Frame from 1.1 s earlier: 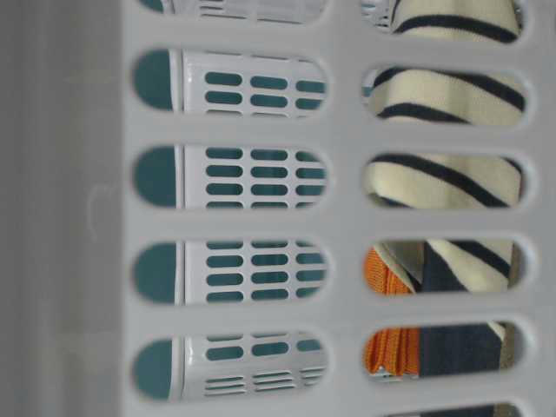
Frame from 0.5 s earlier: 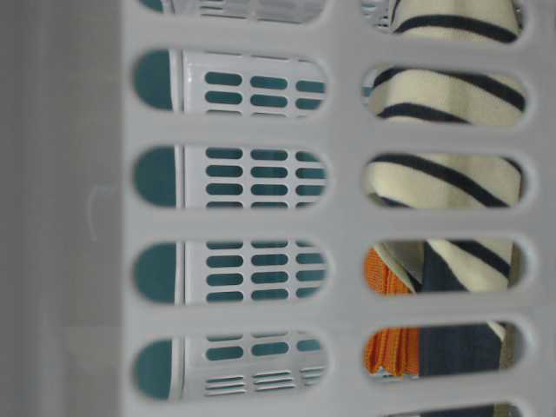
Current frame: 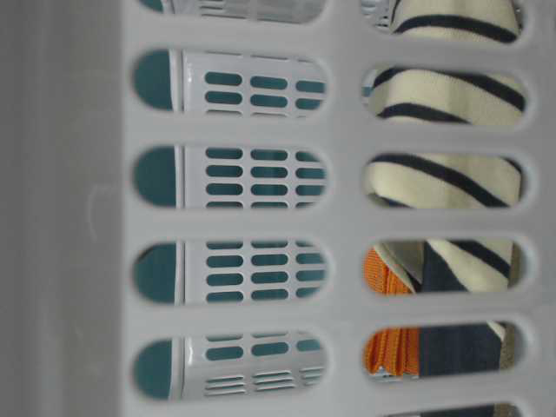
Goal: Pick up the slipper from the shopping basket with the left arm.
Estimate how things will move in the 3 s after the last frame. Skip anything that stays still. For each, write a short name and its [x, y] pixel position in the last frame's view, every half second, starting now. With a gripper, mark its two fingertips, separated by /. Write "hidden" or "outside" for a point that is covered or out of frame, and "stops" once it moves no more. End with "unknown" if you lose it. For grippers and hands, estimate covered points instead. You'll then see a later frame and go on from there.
cream and navy striped slipper: [457, 213] [458, 213] [453, 209] [443, 204] hidden hidden hidden
black two-finger gripper: outside [329, 139]/[327, 158] [399, 132]/[394, 149] [401, 149]/[396, 162] outside outside outside

